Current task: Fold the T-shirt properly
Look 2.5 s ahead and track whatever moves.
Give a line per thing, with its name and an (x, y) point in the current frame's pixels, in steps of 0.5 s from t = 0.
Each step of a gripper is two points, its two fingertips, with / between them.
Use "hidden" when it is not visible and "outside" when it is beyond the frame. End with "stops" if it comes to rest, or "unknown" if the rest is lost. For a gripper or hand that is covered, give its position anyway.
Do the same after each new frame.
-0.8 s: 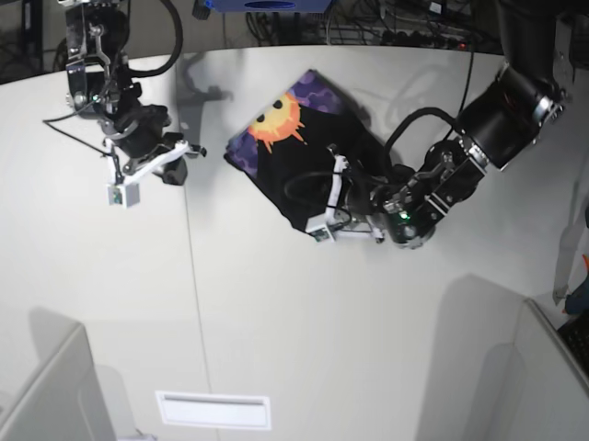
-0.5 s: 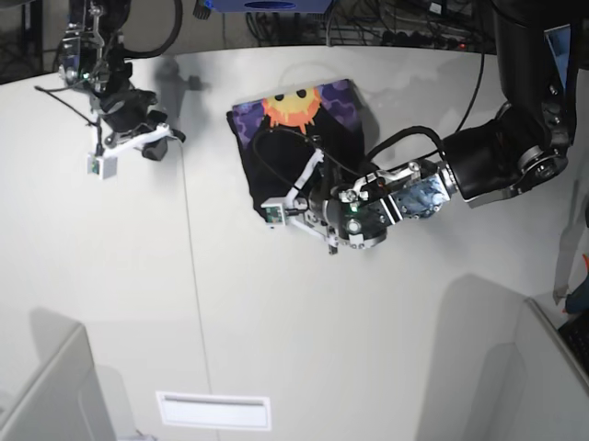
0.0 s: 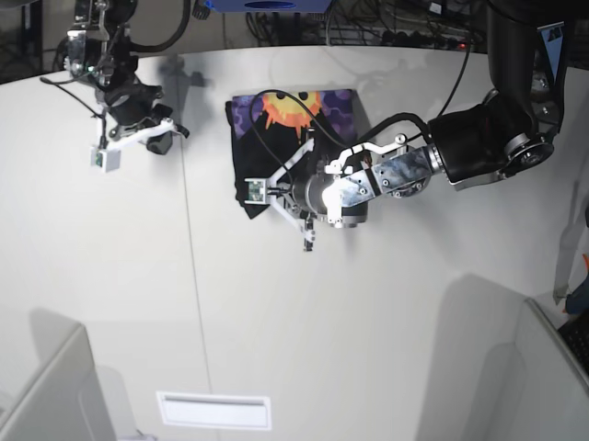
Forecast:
robot's left gripper: (292, 188)/(292, 179) (283, 205)/(286, 168) (285, 326)/(265, 273) (422, 200)/(422, 200) outside outside
robot's right gripper: (159, 157)/(159, 157) (162, 158)/(162, 157) (160, 151)/(160, 151) (120, 90)/(120, 90) outside outside

